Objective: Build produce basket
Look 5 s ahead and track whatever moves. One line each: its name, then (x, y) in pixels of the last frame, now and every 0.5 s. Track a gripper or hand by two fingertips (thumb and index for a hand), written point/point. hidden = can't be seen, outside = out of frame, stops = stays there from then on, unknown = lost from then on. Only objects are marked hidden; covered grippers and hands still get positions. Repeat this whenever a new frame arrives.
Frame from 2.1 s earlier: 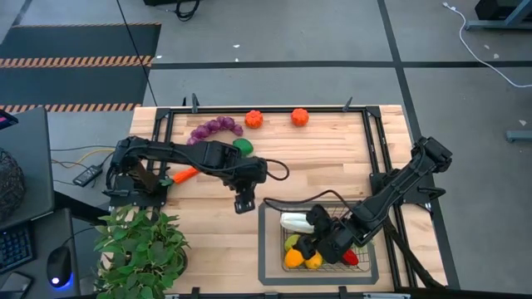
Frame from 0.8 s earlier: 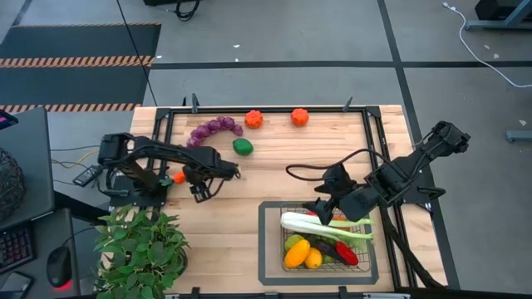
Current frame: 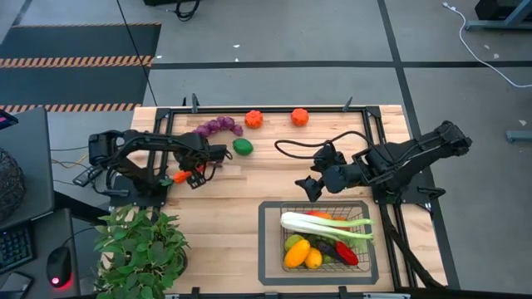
orange carrot with green top: (185, 174) (188, 179) (200, 186) (235, 182) (276, 186) (294, 199) (301, 205) (307, 206) (313, 207) (318, 218) (324, 232)
robot's left gripper: (181, 163)/(188, 177) (185, 177)/(192, 189) (193, 187)/(196, 192) (233, 181)/(236, 185) (280, 178)/(282, 182) (299, 204)/(301, 208) (299, 201)/(301, 205) (301, 196)/(302, 200) (298, 188)/(298, 194) (282, 170)/(283, 179) (271, 163)/(274, 170)
robot's right gripper: (297, 182)/(311, 169) (296, 179)/(310, 166) (296, 175)/(308, 163) (314, 185)/(323, 175) (334, 197)/(343, 188) (314, 199)/(321, 190) (294, 185)/(301, 178) (294, 187)/(300, 182) (305, 196)/(307, 193) (325, 224)/(327, 221) (333, 242)/(335, 238)

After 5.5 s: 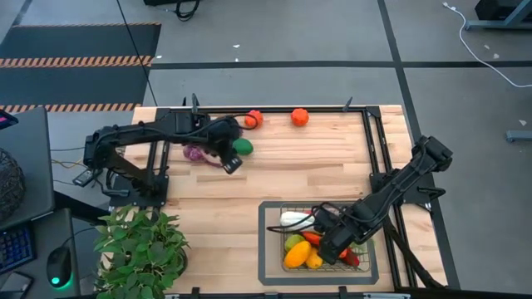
string of purple onions: (209, 137) (209, 137) (209, 137) (210, 138) (211, 140) (213, 141) (213, 141) (220, 136) (248, 133) (280, 161) (307, 198)
robot's left gripper: (232, 151)/(237, 158) (211, 131)/(218, 136) (206, 126)/(217, 134) (201, 121)/(213, 132) (206, 132)/(217, 141) (210, 134)/(218, 143) (207, 138)/(213, 143) (212, 128)/(218, 133) (237, 120)/(243, 125) (273, 152)/(277, 160) (299, 186)/(302, 196)
robot's right gripper: (325, 246)/(332, 235) (323, 219)/(332, 209) (320, 208)/(330, 198) (318, 199)/(329, 190) (319, 199)/(329, 191) (319, 200)/(330, 192) (320, 200)/(330, 192) (321, 199)/(332, 190) (331, 193)/(341, 185) (343, 187)/(353, 180) (354, 208)/(362, 200)

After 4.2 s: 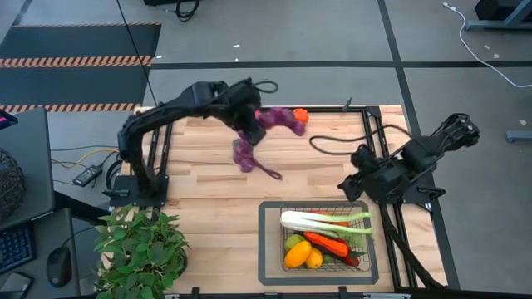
string of purple onions: (263, 139) (291, 176) (310, 206) (310, 214) (314, 219) (316, 222) stops
robot's left gripper: (251, 126)/(258, 132) (284, 174)/(287, 183) (299, 188)/(302, 199) (298, 194)/(302, 205) (309, 199)/(312, 209) (307, 207)/(310, 217) (307, 203)/(312, 219) (307, 194)/(311, 212) (279, 159)/(284, 175) (257, 126)/(266, 136) (242, 112)/(251, 121)
robot's right gripper: (339, 187)/(349, 180) (347, 194)/(356, 186) (357, 215)/(365, 208) (356, 228)/(364, 222) (357, 218)/(365, 211) (358, 220)/(365, 213) (351, 214)/(359, 207) (345, 209)/(354, 201) (341, 213)/(351, 205) (343, 215)/(351, 205) (333, 199)/(342, 190)

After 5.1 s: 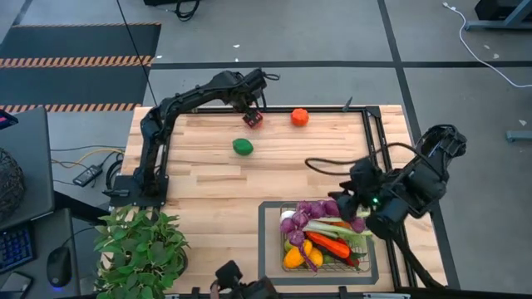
small orange pumpkin: (254, 119) (254, 119) (254, 119) (254, 114) (255, 114) (252, 116) (251, 120) (260, 124) (277, 127) (287, 132) (298, 136)
robot's left gripper: (241, 108)/(250, 118) (239, 110)/(248, 121) (249, 112)/(257, 122) (249, 110)/(258, 120) (251, 112)/(259, 122) (249, 111)/(256, 120) (245, 117)/(251, 125) (254, 116)/(262, 122) (270, 123)/(278, 126) (285, 132)/(292, 134) (290, 134)/(296, 135)
robot's right gripper: (330, 194)/(340, 186) (324, 179)/(335, 173) (322, 174)/(334, 169) (323, 178)/(335, 174) (323, 179)/(335, 174) (324, 180)/(336, 175) (323, 178)/(335, 172) (319, 161)/(331, 154) (308, 150)/(322, 136) (299, 151)/(317, 131) (293, 147)/(311, 128)

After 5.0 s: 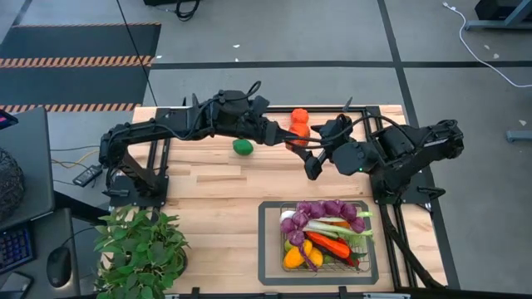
small orange pumpkin: (298, 136) (298, 134) (299, 134) (305, 151) (330, 198) (344, 224) (358, 251) stops
robot's left gripper: (290, 134)/(296, 135) (292, 134)/(298, 136) (292, 134)/(298, 136) (283, 121)/(288, 123) (283, 125)/(288, 129) (286, 140)/(292, 146) (286, 138)/(292, 145) (277, 135)/(285, 141) (246, 144)/(258, 151) (229, 144)/(232, 159) (235, 132)/(234, 147)
robot's right gripper: (293, 147)/(311, 128) (290, 140)/(307, 122) (291, 139)/(306, 123) (295, 159)/(308, 142) (325, 206)/(338, 192) (340, 253)/(353, 236) (347, 255)/(366, 242) (339, 241)/(359, 230) (325, 203)/(342, 191) (312, 176)/(329, 163) (309, 168)/(327, 157)

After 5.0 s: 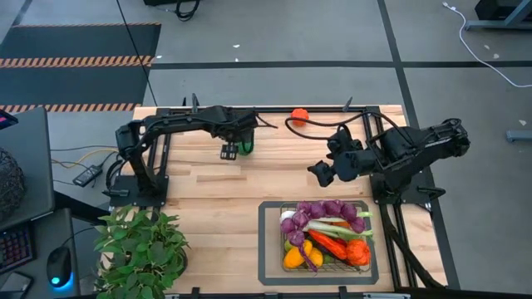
green avocado: (243, 147) (243, 147) (245, 145) (250, 140) (259, 136) (263, 137) (263, 139) (263, 139) (263, 139) (263, 139) (263, 146)
human hand: outside outside outside outside (238, 297)/(224, 291) (240, 297)/(232, 279) (249, 297)/(239, 282) outside outside outside outside
robot's left gripper: (235, 132)/(234, 147) (242, 136)/(239, 150) (242, 137)/(239, 151) (243, 134)/(242, 147) (248, 135)/(247, 148) (248, 122)/(250, 136) (260, 116)/(256, 129) (254, 127)/(256, 141) (254, 111)/(257, 124) (262, 126)/(268, 131) (264, 138)/(270, 145)
robot's right gripper: (309, 168)/(327, 157) (308, 166)/(326, 155) (307, 166)/(326, 156) (307, 165)/(326, 156) (307, 165)/(326, 157) (306, 158)/(326, 151) (304, 155)/(323, 149) (304, 153)/(324, 147) (304, 153)/(323, 147) (301, 152)/(320, 147) (296, 154)/(314, 150)

